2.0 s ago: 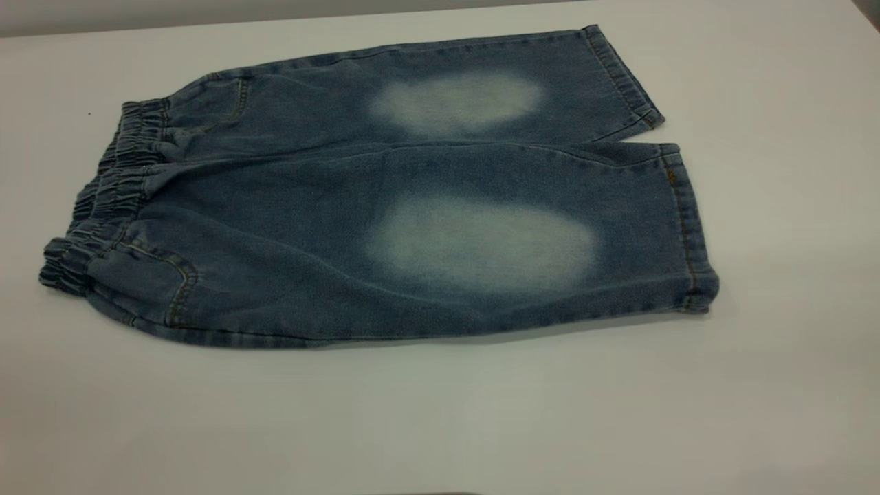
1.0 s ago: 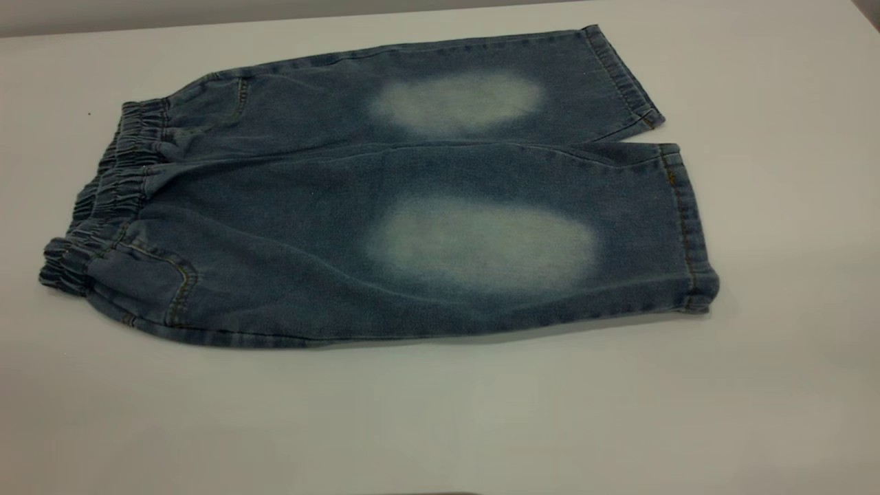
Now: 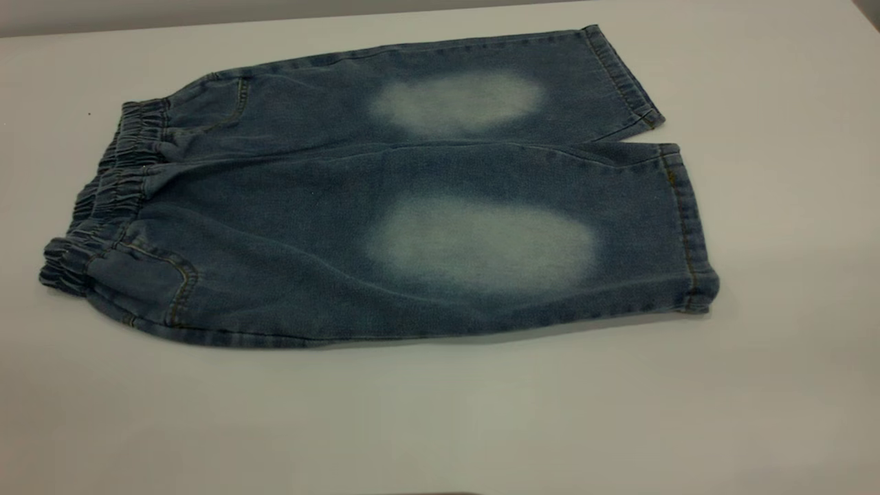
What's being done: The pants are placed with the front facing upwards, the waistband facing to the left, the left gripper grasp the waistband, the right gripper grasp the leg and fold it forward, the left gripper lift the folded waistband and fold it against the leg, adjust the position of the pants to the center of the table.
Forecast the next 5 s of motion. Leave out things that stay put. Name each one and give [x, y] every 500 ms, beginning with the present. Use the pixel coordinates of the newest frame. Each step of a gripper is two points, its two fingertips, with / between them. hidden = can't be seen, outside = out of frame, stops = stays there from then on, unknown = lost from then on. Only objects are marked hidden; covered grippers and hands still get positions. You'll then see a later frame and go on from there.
robot's left gripper: outside outside outside outside/[7, 176] outside/[53, 234] [8, 278]/[79, 254] [35, 287]/[98, 266] [72, 258]/[79, 255] [101, 220]/[109, 219] stops
robot's right gripper: outside outside outside outside outside outside outside outside outside [766, 190]/[833, 209] [693, 265]/[750, 286]

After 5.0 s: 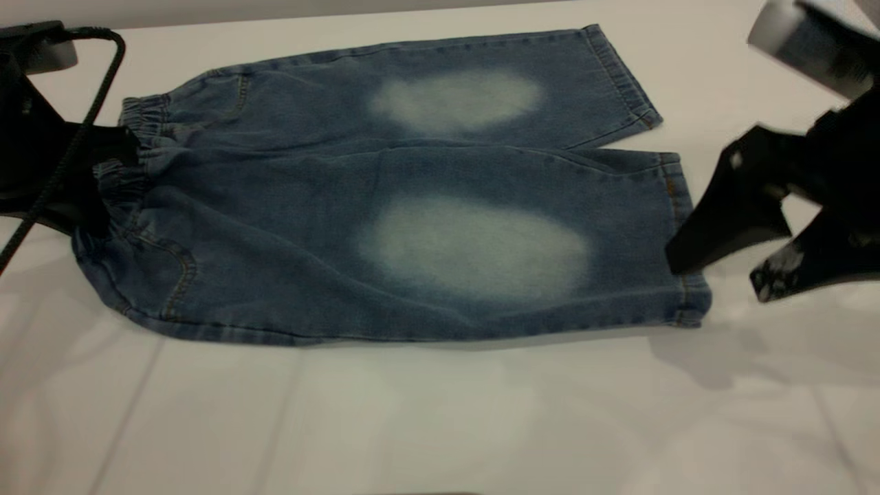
blue denim pants: [388, 195] [388, 195] [388, 195] [388, 195] [384, 193] [376, 187] [367, 201] [360, 210] stops
robot's left gripper: [103, 222]/[110, 221] [103, 222]/[110, 221] [103, 222]/[110, 221] [103, 221]/[111, 220] [103, 221]/[111, 220] [92, 201]/[100, 200] [37, 138]/[46, 137] [7, 113]/[16, 112] stops
robot's right gripper: [693, 265]/[750, 286] [666, 295]/[721, 314] [671, 307]/[726, 318] [668, 302]/[707, 310] [660, 320]/[683, 326] [671, 277]/[673, 278] [722, 124]/[724, 125] [746, 67]/[749, 68] [680, 252]/[733, 265] [648, 371]/[700, 369] [621, 362]/[670, 362]

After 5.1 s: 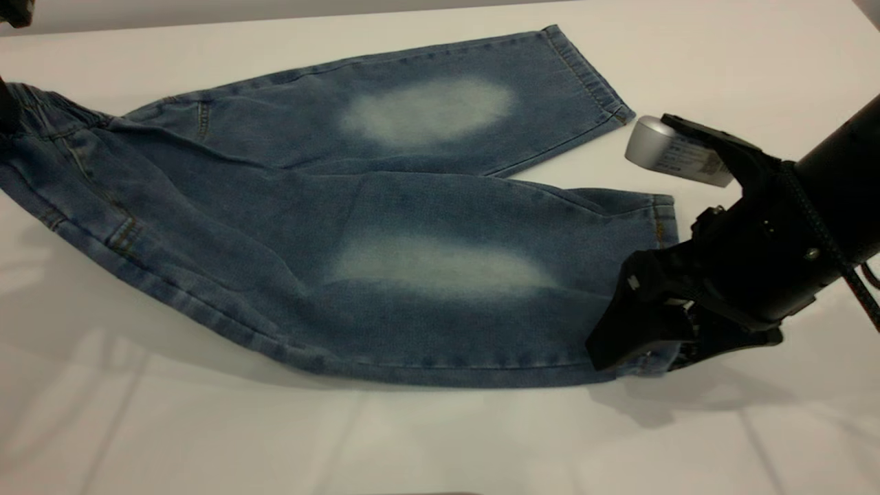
blue denim pants: [355, 213] [352, 210] [349, 167] [354, 138] [349, 126] [341, 116] [333, 106] [320, 94] [320, 99] [316, 106] [316, 106]
robot's left gripper: [10, 111]/[19, 110] [10, 111]/[19, 110] [16, 93]/[24, 92] [27, 21]/[35, 19] [83, 54]/[90, 52] [112, 71]/[117, 67] [66, 59]/[70, 53] [66, 67]/[69, 61] [99, 76]/[108, 50] [136, 15]/outside [36, 39]/[95, 8]
robot's right gripper: [612, 357]/[656, 359] [632, 331]/[634, 331] [605, 109]/[607, 109] [585, 10]/[588, 10] [545, 7]/[547, 7] outside outside outside outside outside outside

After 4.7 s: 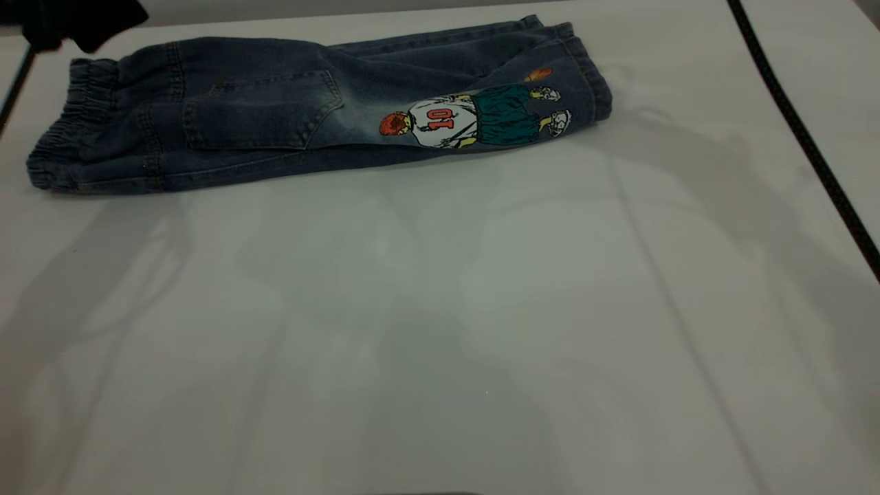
blue denim pants: [316, 106] [316, 106] [316, 106] [316, 106] [316, 106] [318, 106] [321, 106] [322, 105] [319, 95] [335, 86] [363, 96]
robot's left gripper: outside outside/[31, 39] outside outside/[18, 51] outside/[29, 129] [40, 129]/[88, 104] [63, 157]/[101, 134] [82, 144]/[86, 141] [74, 64]/[77, 62] outside outside
robot's right gripper: outside outside outside [422, 1]/[463, 7] [420, 5]/[461, 12] [409, 10]/[450, 17] [407, 9]/[448, 16] [362, 43]/[406, 33] [371, 81]/[416, 69] [346, 135]/[388, 131] [311, 119]/[350, 120]

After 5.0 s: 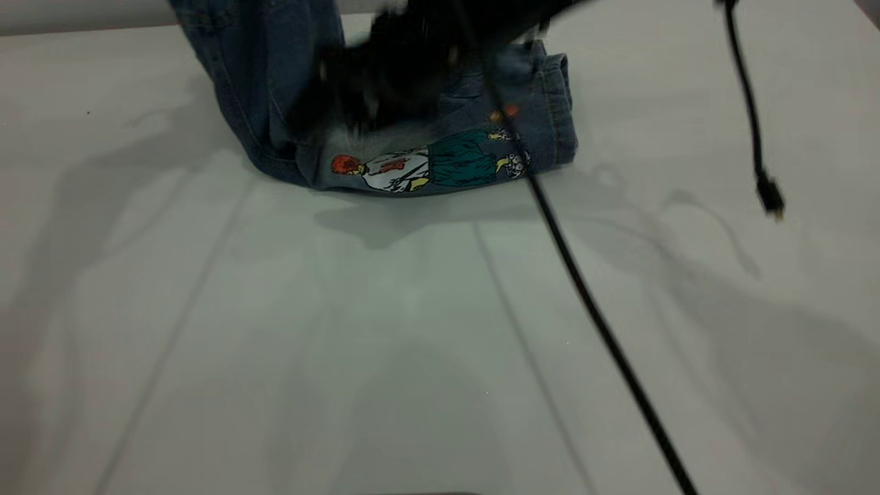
blue denim pants: [363, 96] [388, 103] [412, 109] [432, 112] [439, 111] [439, 111] [445, 123] [451, 136] stops
robot's left gripper: outside outside outside [475, 1]/outside outside [408, 46]/[450, 68] [432, 101]/[474, 121] [437, 129]/[480, 145] [374, 35]/[420, 58] outside outside
robot's right gripper: [311, 119]/[350, 120] outside/[535, 0] outside outside outside outside outside outside outside outside outside

